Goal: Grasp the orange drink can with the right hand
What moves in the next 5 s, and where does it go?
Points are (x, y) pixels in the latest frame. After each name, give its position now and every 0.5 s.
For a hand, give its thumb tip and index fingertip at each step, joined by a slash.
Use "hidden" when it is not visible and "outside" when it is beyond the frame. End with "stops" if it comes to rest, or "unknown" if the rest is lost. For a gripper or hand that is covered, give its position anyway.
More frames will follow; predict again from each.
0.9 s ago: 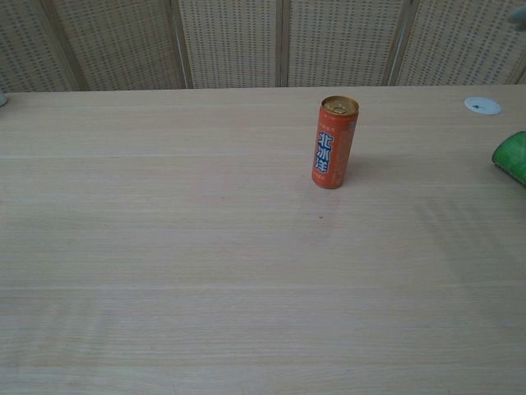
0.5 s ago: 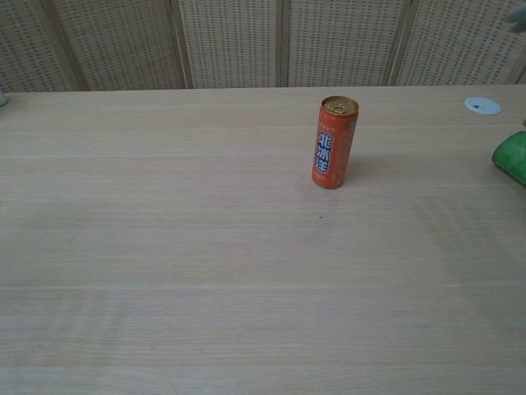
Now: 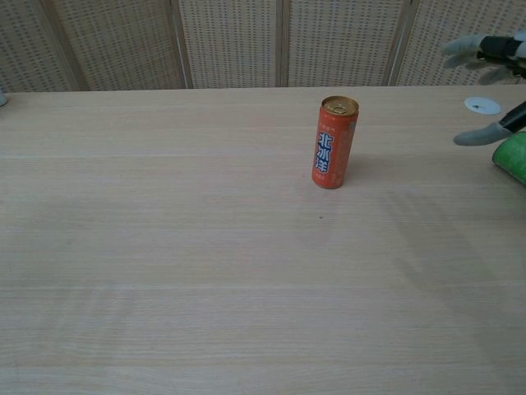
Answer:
orange drink can: (334, 142) (334, 142) (334, 142) (333, 142) (330, 141) (329, 142) (330, 145) (326, 147) (339, 146) (355, 87) (366, 31)
right robot hand: (456, 140)/(442, 50) (371, 146)/(367, 71) (348, 154)/(349, 86) (328, 157)/(333, 96) (318, 153)/(322, 95) (319, 154)/(325, 105) (327, 156)/(335, 114) (324, 156)/(330, 118) (335, 154)/(347, 117) (351, 96)/(366, 53) (361, 62)/(378, 15)

